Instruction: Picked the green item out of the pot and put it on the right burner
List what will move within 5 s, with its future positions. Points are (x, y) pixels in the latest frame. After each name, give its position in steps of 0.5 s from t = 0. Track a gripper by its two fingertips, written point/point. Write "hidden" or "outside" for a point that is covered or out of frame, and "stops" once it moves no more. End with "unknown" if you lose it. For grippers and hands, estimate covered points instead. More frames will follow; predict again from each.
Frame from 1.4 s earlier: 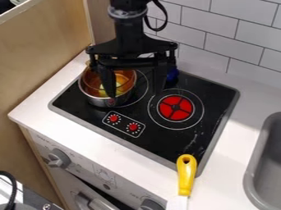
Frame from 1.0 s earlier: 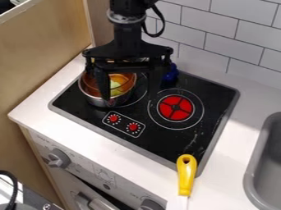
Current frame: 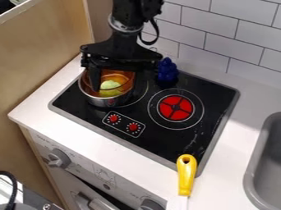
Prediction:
green toy broccoli: (111, 89) (111, 89) (111, 89) (111, 89) (111, 89) (111, 89) (112, 89) (117, 92) (117, 92) (116, 92) (115, 93)
black robot gripper: (95, 91)/(139, 95) (100, 75)/(142, 78) (86, 66)/(126, 68) (82, 66)/(120, 69) (87, 72)/(122, 75) (87, 75)/(122, 76) (92, 84)/(127, 84) (97, 89)/(128, 87) (106, 86)/(124, 85) (112, 85)/(120, 84) (110, 85)/(125, 85)

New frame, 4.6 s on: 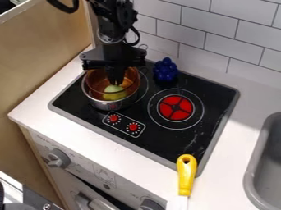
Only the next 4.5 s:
green toy broccoli: (115, 93) (116, 93) (119, 93) (122, 92) (123, 93) (119, 94) (121, 88) (130, 77) (164, 95) (179, 109)
amber transparent pot: (112, 82) (113, 81) (115, 81) (116, 81) (118, 82) (116, 83) stops
black robot gripper: (113, 85)/(119, 85) (108, 85)/(126, 85) (100, 85)/(133, 83) (100, 88)/(133, 86) (104, 91)/(133, 88) (111, 90)/(125, 89) (113, 85)/(126, 83) (121, 73)/(135, 72) (154, 89)/(168, 87) (169, 101)/(183, 98)

